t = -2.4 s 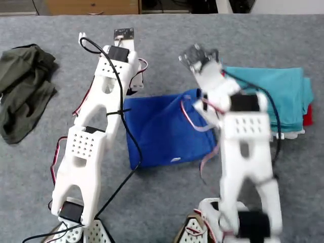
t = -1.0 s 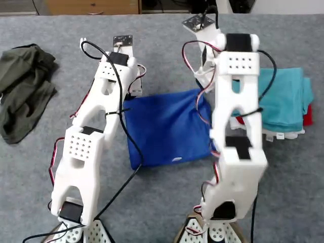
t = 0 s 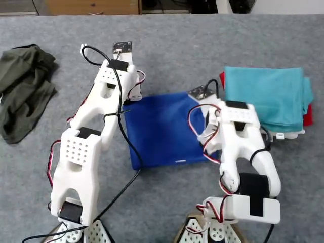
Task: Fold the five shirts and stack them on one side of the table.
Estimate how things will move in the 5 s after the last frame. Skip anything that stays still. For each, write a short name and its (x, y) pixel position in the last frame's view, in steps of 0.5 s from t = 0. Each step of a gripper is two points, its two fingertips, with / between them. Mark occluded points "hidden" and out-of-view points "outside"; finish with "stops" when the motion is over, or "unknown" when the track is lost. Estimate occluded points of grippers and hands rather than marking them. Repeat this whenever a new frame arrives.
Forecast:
blue shirt: (171, 130) (171, 130) (170, 130) (170, 130) (170, 130) (171, 129) (173, 127) (175, 126) (183, 114) (199, 80) (235, 71)
left gripper: (125, 103)/(129, 102) (125, 102)/(129, 100) (104, 116)/(110, 114) (108, 119)/(115, 116) (112, 122)/(120, 118) (118, 121)/(126, 117) (127, 113)/(133, 110) (135, 105)/(140, 103) (148, 93)/(152, 91) (161, 67)/(165, 66) (192, 63)/(196, 61)
right gripper: (216, 151)/(212, 149) (222, 147)/(217, 144) (217, 158)/(212, 154) (213, 153)/(207, 149) (208, 148)/(202, 144) (205, 144)/(200, 140) (206, 141)/(202, 138) (207, 139)/(203, 136) (213, 125)/(209, 123) (229, 100)/(225, 97) (265, 95)/(261, 92)

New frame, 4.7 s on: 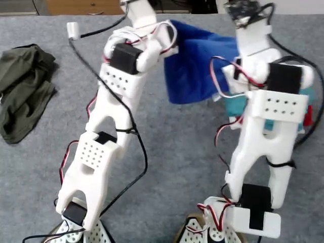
blue shirt: (205, 64) (256, 75) (262, 82) (268, 89) (271, 93) (269, 93) (268, 98) (271, 98) (270, 99) (270, 100) (270, 102)
left gripper: (165, 56)/(169, 54) (211, 68)/(215, 66) (214, 75)/(224, 66) (218, 82)/(233, 67) (222, 93)/(237, 79) (228, 111)/(234, 108) (223, 118)/(229, 116) (225, 106)/(231, 103) (217, 99)/(227, 89) (217, 92)/(234, 76) (217, 100)/(229, 89)
right gripper: (236, 91)/(232, 88) (285, 98)/(280, 95) (292, 106)/(288, 103) (300, 114)/(296, 111) (301, 111)/(296, 107) (290, 89)/(285, 84) (293, 94)/(289, 90) (295, 85)/(291, 81) (290, 98)/(286, 95) (306, 96)/(302, 92) (312, 109)/(308, 105)

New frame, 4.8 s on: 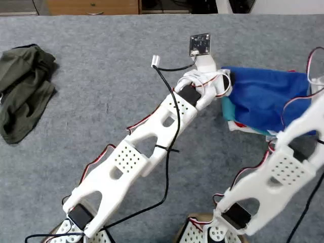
left gripper: (218, 97)/(233, 83) (216, 104)/(224, 99) (223, 119)/(230, 115) (225, 124)/(231, 121) (227, 122)/(233, 119) (235, 129)/(240, 127) (231, 132)/(235, 131) (227, 131)/(232, 129) (218, 115)/(224, 112) (177, 90)/(184, 87) (100, 98)/(108, 95)
right gripper: (317, 101)/(313, 97) (305, 121)/(300, 117) (307, 100)/(302, 96) (305, 89)/(301, 85) (300, 91)/(295, 87) (296, 93)/(292, 88) (293, 94)/(289, 90) (294, 95)/(290, 91) (299, 90)/(295, 86) outside outside

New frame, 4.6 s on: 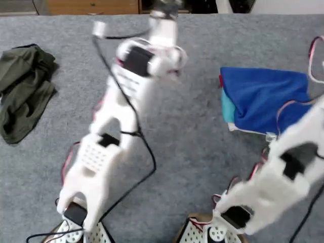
olive green printed T-shirt: (24, 91) (24, 91) (24, 91) (26, 84) (42, 90) (66, 106) (71, 109) (74, 112) (89, 127) (92, 130) (93, 130)
left gripper: (167, 85)/(175, 82) (84, 101)/(91, 98) (0, 117)/(7, 114) (13, 101)/(18, 98) (37, 113)/(43, 109) (65, 149)/(74, 143) (60, 145)/(70, 136) (79, 150)/(84, 148) (105, 177)/(111, 174) (84, 173)/(97, 161) (59, 169)/(72, 156)
right gripper: outside outside (249, 156)/(242, 151) (249, 156)/(242, 151) (245, 156)/(238, 151) (239, 155)/(232, 151) (233, 156)/(226, 151) (232, 155)/(225, 150) (220, 140)/(213, 135) (169, 111)/(160, 105) (124, 107)/(118, 103)

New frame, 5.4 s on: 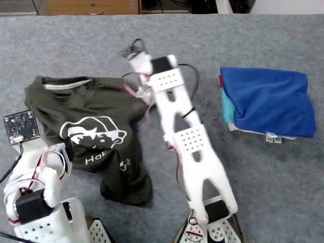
olive green printed T-shirt: (94, 130) (116, 126) (135, 137) (148, 144) (151, 145) (152, 145) (154, 145) (159, 148) (162, 151) stops
left gripper: (58, 166)/(72, 152) (55, 149)/(66, 138) (34, 150)/(50, 138) (28, 148)/(44, 135) (28, 148)/(44, 135) (29, 149)/(45, 136) (29, 150)/(45, 138) (31, 149)/(48, 137) (36, 147)/(53, 135) (38, 147)/(55, 136) (39, 148)/(56, 138)
right gripper: (149, 104)/(145, 102) (200, 110)/(196, 107) (233, 147)/(229, 143) (251, 165)/(246, 160) (224, 148)/(215, 141) (165, 114)/(156, 108) (158, 111)/(152, 107) (165, 129)/(161, 126) (174, 137)/(168, 133) (168, 122)/(161, 118) (157, 102)/(151, 98)

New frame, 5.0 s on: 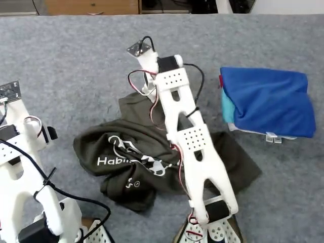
olive green printed T-shirt: (162, 151) (162, 151) (161, 147) (167, 131) (181, 130) (181, 134) (166, 138) (172, 134) (181, 131) (180, 130) (177, 129)
left gripper: (39, 148)/(56, 138) (39, 148)/(56, 138) (38, 154)/(55, 146) (44, 147)/(61, 140) (65, 133)/(85, 127) (82, 121)/(104, 114) outside (41, 113)/(61, 106) (113, 110)/(131, 105) (128, 111)/(137, 108) (125, 106)/(130, 105)
right gripper: (157, 102)/(151, 98) (157, 100)/(153, 97) (155, 86)/(150, 83) (185, 54)/(181, 52) (230, 51)/(226, 49) (215, 57)/(211, 54) (120, 69)/(116, 66) (203, 43)/(199, 40) (256, 51)/(252, 47) (253, 54)/(249, 50) (253, 54)/(249, 51)

